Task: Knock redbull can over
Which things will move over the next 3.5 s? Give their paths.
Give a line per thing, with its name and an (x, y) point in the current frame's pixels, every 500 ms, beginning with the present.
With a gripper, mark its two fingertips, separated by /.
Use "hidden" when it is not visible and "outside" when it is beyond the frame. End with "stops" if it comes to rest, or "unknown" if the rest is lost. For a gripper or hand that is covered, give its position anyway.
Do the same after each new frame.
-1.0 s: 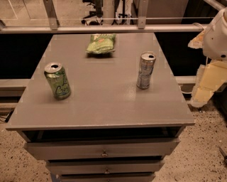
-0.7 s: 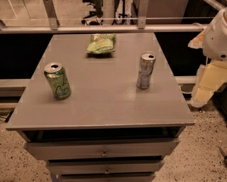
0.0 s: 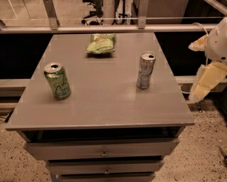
silver and blue redbull can: (146, 70) (146, 70) (146, 70) (146, 70) (145, 70) (135, 74) (126, 78) (119, 81)
robot gripper: (192, 100)/(189, 47) (174, 92)/(179, 47) (156, 89)/(167, 50) (144, 91)/(156, 57) (130, 90)/(145, 59) (124, 87)/(138, 55) (118, 85)/(132, 51) (114, 83)/(128, 48)

